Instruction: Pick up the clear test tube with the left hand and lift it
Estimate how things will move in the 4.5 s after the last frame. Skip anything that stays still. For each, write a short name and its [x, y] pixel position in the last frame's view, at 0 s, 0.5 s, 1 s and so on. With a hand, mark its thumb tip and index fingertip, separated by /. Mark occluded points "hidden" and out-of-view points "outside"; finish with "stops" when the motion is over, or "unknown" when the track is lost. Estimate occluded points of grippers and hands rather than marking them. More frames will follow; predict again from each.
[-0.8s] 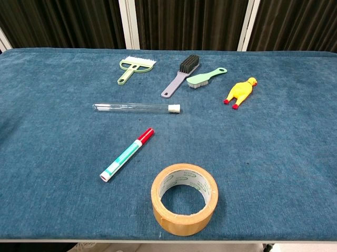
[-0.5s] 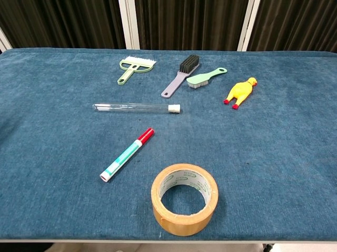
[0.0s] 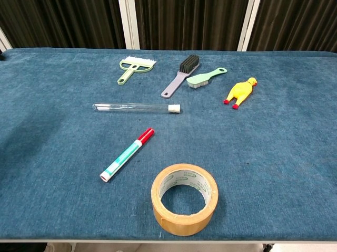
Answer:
clear test tube with white stopper: [137, 108] [137, 108] [137, 108] [137, 108] [137, 108] [137, 108] [136, 108] [137, 106] [139, 95] [129, 50]
left robot hand: outside [107, 93]/[118, 70] [114, 100]/[122, 82] [125, 109]/[127, 99] [131, 112]/[131, 105] [134, 112]/[133, 106] [136, 111]/[134, 107] [138, 108]/[134, 106] [137, 97]/[133, 95] [127, 53]/[124, 47]

